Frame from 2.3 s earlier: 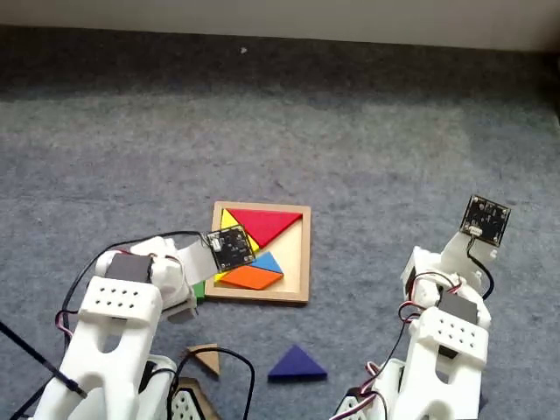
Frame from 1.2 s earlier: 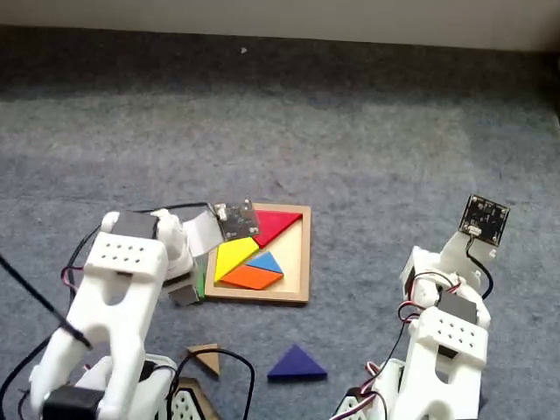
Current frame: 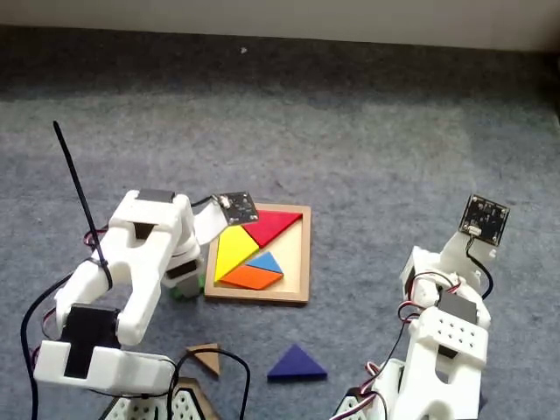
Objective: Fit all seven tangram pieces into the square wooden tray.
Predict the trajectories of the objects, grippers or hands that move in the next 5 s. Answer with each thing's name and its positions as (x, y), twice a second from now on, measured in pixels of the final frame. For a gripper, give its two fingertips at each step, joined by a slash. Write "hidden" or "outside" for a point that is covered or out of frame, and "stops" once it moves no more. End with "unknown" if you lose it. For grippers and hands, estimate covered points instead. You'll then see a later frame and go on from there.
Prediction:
green square piece: (188, 284) (197, 251) (270, 252) hidden hidden (277, 233) (288, 243) (287, 249) stops
left gripper: (182, 270)/(191, 296) (185, 241)/(202, 264) (260, 241)/(279, 263) (258, 226)/(277, 246) (260, 221)/(278, 243) (265, 222)/(282, 244) (275, 232)/(291, 251) (274, 236)/(290, 258) (271, 241)/(287, 263) (269, 243)/(291, 260) (269, 243)/(292, 259)

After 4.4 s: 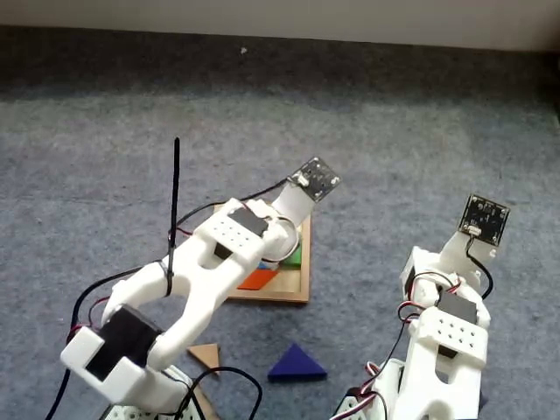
left gripper: (270, 243)/(291, 260) (269, 243)/(291, 259) (269, 243)/(292, 259) (267, 241)/(292, 256) (259, 231)/(285, 245) (252, 232)/(279, 245) (246, 235)/(273, 248) (270, 237)/(297, 251) (267, 237)/(288, 255) (264, 238)/(284, 256) (264, 239)/(283, 258)

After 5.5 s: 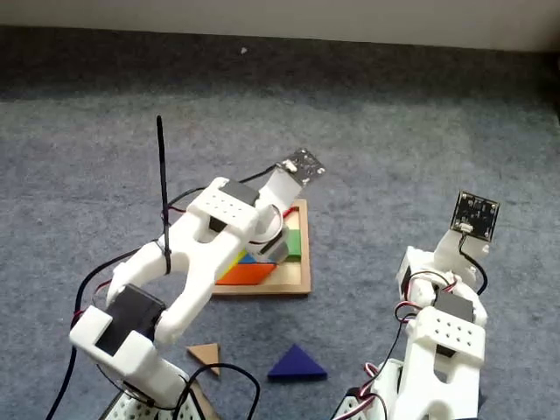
left gripper: (263, 240)/(282, 259) (264, 242)/(283, 262) (265, 244)/(285, 264) (258, 239)/(280, 257) (240, 221)/(266, 236) (222, 203)/(252, 214) (153, 230)/(189, 230) (120, 251)/(157, 245) (116, 257)/(153, 251) stops
right gripper: (419, 270)/(437, 275) (419, 270)/(437, 275) (419, 270)/(437, 275) (418, 270)/(435, 275) (415, 270)/(433, 274) (411, 270)/(430, 274) (369, 260)/(389, 251) (317, 259)/(330, 236) (285, 255)/(292, 226) (280, 253)/(288, 225) (278, 254)/(286, 226)

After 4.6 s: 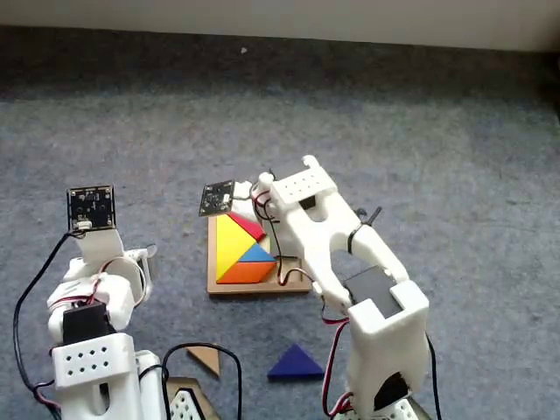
green square piece: hidden hidden (283, 241) (281, 242) (279, 242) hidden hidden (273, 231) (273, 233) (273, 235) (273, 238)
large red triangle: (256, 217) (256, 217) (257, 217) (262, 212) (264, 209) stops
large yellow triangle: (230, 243) (230, 243) (230, 243) (230, 232) (231, 226) stops
small light blue triangle: (256, 255) (256, 255) (256, 255) (253, 249) (251, 244) stops
orange parallelogram: (247, 272) (247, 272) (246, 272) (239, 264) (237, 258) stops
left gripper: (116, 257)/(153, 251) (116, 257)/(153, 251) (117, 258)/(154, 252) (117, 258)/(154, 252) (117, 258)/(154, 252) (117, 258)/(154, 252) (117, 258)/(154, 252) (117, 258)/(154, 252) (114, 258)/(151, 251) (109, 258)/(145, 249) (103, 257)/(139, 248)
right gripper: (279, 253)/(287, 226) (277, 255)/(285, 227) (279, 254)/(287, 227) (275, 253)/(287, 228) (272, 244)/(288, 223) (271, 234)/(289, 214) (267, 235)/(287, 218) (263, 237)/(285, 222) (262, 239)/(284, 224) (262, 242)/(284, 226) (262, 244)/(283, 228)

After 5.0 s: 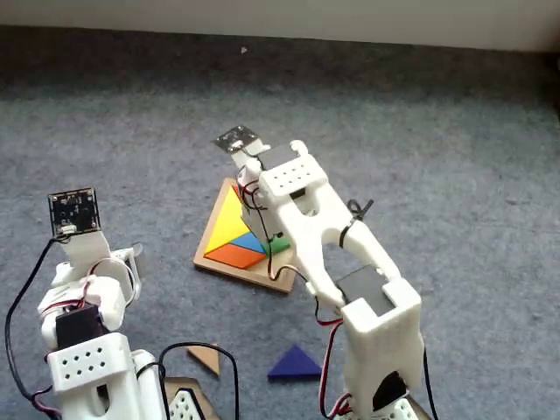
small tan triangle: (207, 356) (207, 356) (207, 356) (207, 356) (207, 356) hidden hidden (204, 344) (206, 336) (207, 334) hidden
left gripper: (103, 257)/(139, 248) (76, 260)/(113, 244) (57, 254)/(93, 230) (31, 250)/(61, 222) (31, 251)/(61, 223) (31, 251)/(61, 223) (31, 251)/(61, 223) (31, 251)/(61, 223) (31, 253)/(62, 225) stops
right gripper: (262, 244)/(283, 228) (269, 260)/(290, 244) (263, 302)/(282, 283) (233, 337)/(251, 316) (217, 364)/(232, 342) (207, 377)/(222, 353) (202, 371)/(217, 348) (205, 356)/(219, 335) (207, 347)/(219, 328) (216, 355)/(228, 336) (218, 389)/(220, 368)

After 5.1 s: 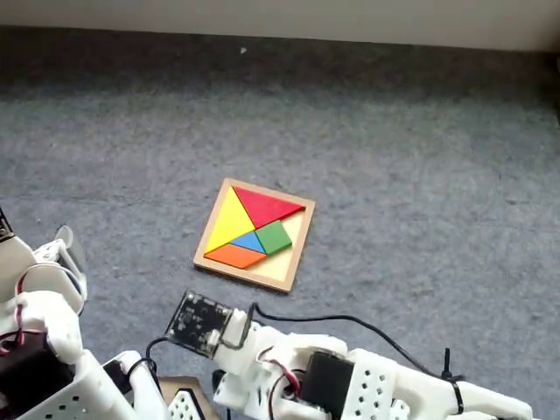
small tan triangle: hidden (207, 334) (207, 334) (206, 333) (205, 332) (205, 316) (208, 314) (208, 315) hidden hidden hidden
left gripper: (34, 255)/(66, 228) (37, 254)/(70, 228) (39, 255)/(72, 230) (40, 256)/(74, 231) (40, 256)/(74, 231) (40, 256)/(74, 231) (40, 256)/(74, 231) (43, 258)/(77, 233) stops
right gripper: (218, 397)/(218, 375) (221, 370)/(219, 348) (221, 341)/(225, 320) (213, 343)/(223, 322) (203, 347)/(215, 324) (205, 331)/(217, 310) (209, 327)/(219, 306) (203, 338)/(200, 318) (198, 331)/(206, 309) (198, 322)/(209, 301) (200, 312)/(211, 293)

